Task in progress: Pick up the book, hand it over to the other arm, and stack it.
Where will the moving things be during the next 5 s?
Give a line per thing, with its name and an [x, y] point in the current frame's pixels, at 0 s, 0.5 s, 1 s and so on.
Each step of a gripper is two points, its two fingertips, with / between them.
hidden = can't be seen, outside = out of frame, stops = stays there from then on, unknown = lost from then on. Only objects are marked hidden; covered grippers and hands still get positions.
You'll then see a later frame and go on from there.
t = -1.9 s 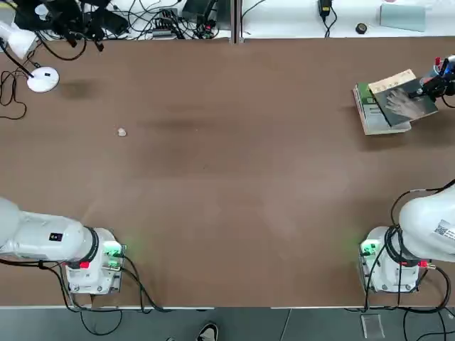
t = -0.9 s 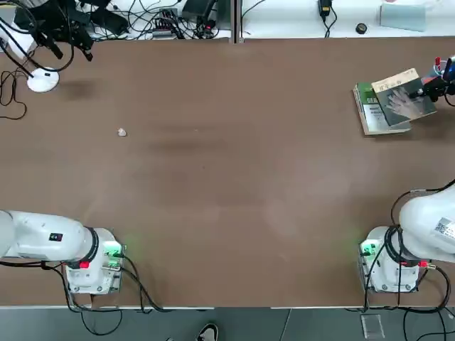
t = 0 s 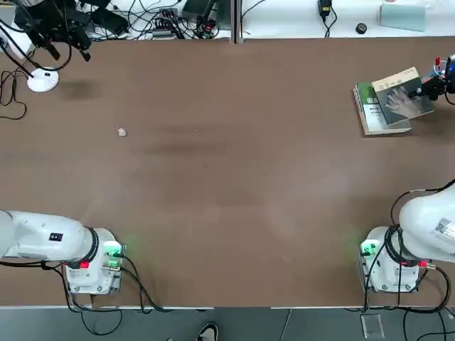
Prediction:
dark book with hand on cover: [402, 95] [400, 96] [396, 99] [396, 99] [395, 98] [393, 97] [392, 96] stops
right gripper: [408, 94]/[409, 98] [406, 95]/[407, 99] [403, 98]/[404, 102] [403, 98]/[404, 102] [401, 97]/[402, 100] [399, 96]/[400, 99] [397, 95]/[399, 98] stops

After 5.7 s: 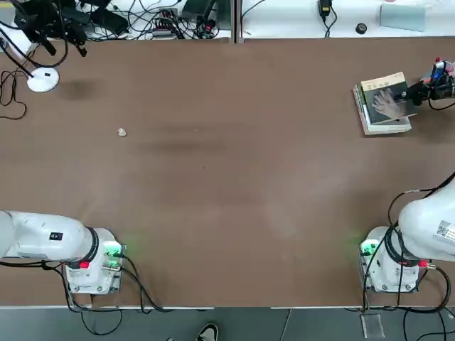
left gripper: [53, 55]/[84, 56] [53, 55]/[84, 56] [53, 55]/[84, 56] [53, 55]/[84, 56] [53, 55]/[84, 56] [53, 54]/[84, 56] [53, 53]/[84, 55] [49, 46]/[80, 47] [44, 38]/[77, 39] stops
right gripper: [393, 97]/[395, 100] [395, 94]/[395, 101] [399, 93]/[397, 101] [404, 93]/[402, 102] [408, 94]/[409, 104] [413, 93]/[414, 103] [418, 85]/[419, 97] [410, 71]/[417, 82] [402, 58]/[414, 67] [400, 42]/[423, 47] [412, 27]/[442, 28]

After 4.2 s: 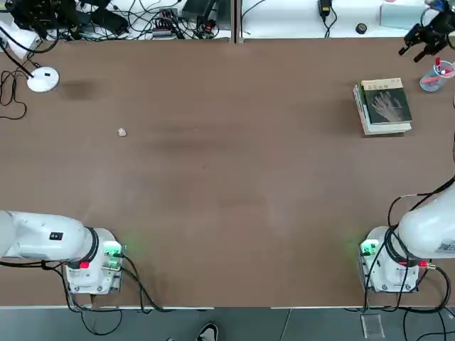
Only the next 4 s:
right gripper: [400, 54]/[415, 61] [401, 35]/[428, 38] [419, 22]/[451, 22] [415, 21]/[447, 22] [410, 21]/[442, 21] [407, 18]/[440, 19] [404, 15]/[438, 17] stops

